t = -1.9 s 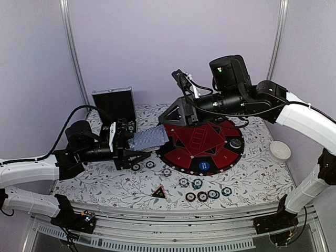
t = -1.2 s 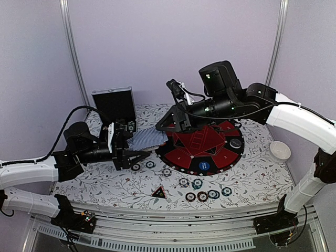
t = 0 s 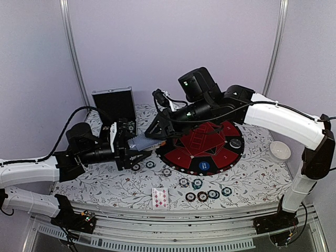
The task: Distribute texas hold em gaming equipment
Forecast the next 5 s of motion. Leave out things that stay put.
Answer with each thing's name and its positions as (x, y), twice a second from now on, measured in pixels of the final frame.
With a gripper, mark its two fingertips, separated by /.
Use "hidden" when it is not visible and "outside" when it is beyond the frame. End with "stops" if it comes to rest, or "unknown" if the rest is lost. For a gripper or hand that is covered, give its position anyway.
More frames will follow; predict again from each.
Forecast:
deck of blue-backed cards: (145, 142) (146, 141) (145, 138) (137, 131) (132, 130) (131, 131) (131, 131) (130, 131) (130, 131) (130, 131) (127, 128)
blue-backed diamonds playing card: (160, 198) (158, 201) (158, 201) (158, 201) (158, 201) hidden hidden (151, 205) stops
blue-backed playing card: (149, 140) (150, 140) (148, 136) (141, 129) (136, 129) (134, 129) (134, 129) (134, 130) (134, 130) (134, 130) (131, 127)
robot's left gripper: (148, 141)/(151, 153) (148, 141)/(151, 152) (147, 139)/(151, 150) (136, 130)/(142, 141) (132, 130)/(138, 141) (131, 131)/(136, 142) (130, 131)/(136, 142) (130, 131)/(136, 142) (130, 131)/(136, 143) (130, 131)/(135, 142) (127, 128)/(133, 140)
robot's right gripper: (146, 135)/(152, 136) (142, 130)/(148, 130) (147, 122)/(158, 122) (170, 160)/(188, 158) (154, 196)/(169, 192) (156, 209)/(172, 202) (156, 207)/(169, 201) (155, 205)/(163, 202) (157, 204)/(158, 203) (157, 202)/(158, 202) (156, 203)/(165, 195)

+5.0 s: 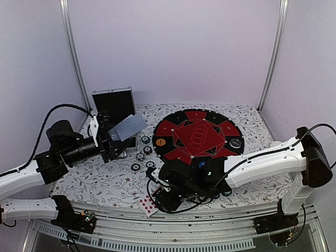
blue-backed diamonds playing card: (149, 205) (149, 205) (149, 205) (148, 205) (145, 199) (139, 193) (165, 162) (195, 135) (200, 133) (192, 147) (187, 148)
robot's right gripper: (156, 203)/(165, 194) (167, 215)/(160, 199) (160, 215)/(149, 206) (152, 211)/(143, 204) (145, 208)/(145, 208) (136, 198)/(136, 198) (159, 159)/(159, 158) (207, 124)/(208, 123) (203, 122)/(203, 122) (194, 139)/(194, 139) (191, 143)/(191, 143)

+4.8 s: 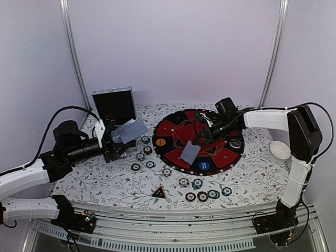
deck of blue-backed cards: (129, 132) (130, 132) (130, 132) (130, 132) (130, 134) (132, 139) (134, 142) stops
blue-backed diamonds playing card: (190, 152) (180, 139) (176, 139) (173, 144) stops
blue-backed playing card: (133, 131) (133, 131) (133, 131) (133, 131) (134, 133) (137, 138) (139, 141) (141, 140) stops
robot's left gripper: (127, 130)/(133, 142) (128, 131)/(134, 143) (128, 131)/(134, 142) (127, 131)/(134, 142) (129, 132)/(134, 144) (132, 138)/(135, 151) (136, 141)/(139, 154) (136, 140)/(139, 152) stops
robot's right gripper: (193, 144)/(193, 144) (186, 130)/(186, 130) (175, 137)/(176, 137) (179, 142)/(181, 142) (180, 128)/(196, 130) (194, 75)/(214, 69) (150, 122)/(161, 117) (143, 138)/(150, 136) (146, 132)/(147, 132) (143, 127)/(145, 127) (140, 128)/(147, 125)

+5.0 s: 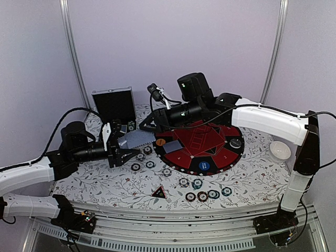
deck of blue-backed cards: (135, 140) (135, 140) (134, 140) (133, 140) (133, 139) (132, 151) (128, 170) (130, 180) (134, 186) (135, 187) hidden
blue-backed playing card: (140, 138) (140, 137) (141, 137) (163, 165) (172, 181) (171, 184) stops
blue-backed playing card: hidden hidden hidden (170, 176) (169, 182) (169, 186) stops
robot's left gripper: (136, 139)/(140, 151) (135, 139)/(140, 150) (135, 139)/(139, 151) (135, 139)/(139, 151) (134, 138)/(139, 149) (134, 147)/(139, 156) (129, 171)/(135, 178) (132, 179)/(138, 187) (133, 183)/(142, 194) (132, 175)/(144, 191) (155, 184)/(159, 198)
robot's right gripper: (140, 128)/(147, 125) (142, 134)/(154, 129) (143, 137)/(157, 131) (147, 131)/(150, 130) (157, 136)/(161, 135) (179, 151)/(186, 150) (172, 171)/(178, 170) (173, 174)/(180, 172) (176, 172)/(184, 170) (175, 167)/(185, 165) (173, 174)/(180, 173)

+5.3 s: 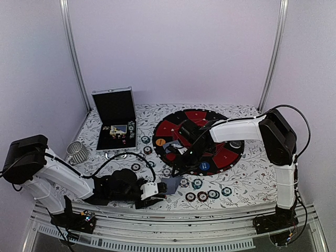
blue-backed playing card: (171, 184) (168, 184) (167, 185) (169, 181) (181, 170) (213, 153) (218, 154) (212, 146) (215, 152) (219, 158) (220, 162)
blue-backed playing card: (169, 186) (165, 186) (163, 185) (160, 184) (155, 182) stops
black and red triangular marker: (159, 193) hidden hidden hidden hidden (152, 195) stops
robot's left gripper: (161, 189)/(162, 200) (161, 188)/(163, 197) (163, 189)/(164, 194) (162, 189)/(163, 195) (162, 190)/(162, 190) (162, 189)/(162, 189) (161, 189)/(161, 189) (160, 189)/(160, 189) (160, 189)/(160, 189) (155, 180)/(156, 182) (142, 169)/(144, 170)
robot's right gripper: (173, 176)/(180, 174) (172, 178)/(177, 178) (169, 178)/(171, 178) (174, 181)/(174, 181) (179, 164)/(179, 164) (223, 148)/(223, 148) (223, 148)/(224, 148) (216, 140)/(216, 141) (226, 157)/(226, 157) (219, 149)/(229, 150) (158, 173)/(166, 170)

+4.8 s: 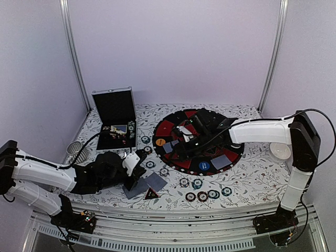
blue-backed playing card: (156, 182) (156, 182) (156, 182) (155, 184) (163, 186) (166, 172) (164, 171) (160, 172) (156, 160) (154, 147) (165, 134)
robot's left gripper: (144, 169)/(145, 171) (141, 172)/(142, 174) (144, 179)/(146, 182) (152, 188)/(153, 190) (152, 188)/(153, 190) (149, 168)/(154, 176) (150, 158)/(155, 169) (156, 170)/(156, 170) (149, 157)/(149, 157) (146, 147)/(146, 147) (134, 143)/(146, 154)
robot's right gripper: (170, 159)/(179, 157) (160, 179)/(167, 177) (160, 180)/(164, 179) (161, 183)/(162, 183) (170, 184)/(170, 184) (174, 168)/(174, 168) (171, 167)/(171, 167) (168, 169)/(168, 169) (170, 152)/(175, 143) (162, 153)/(162, 153) (173, 132)/(173, 132)

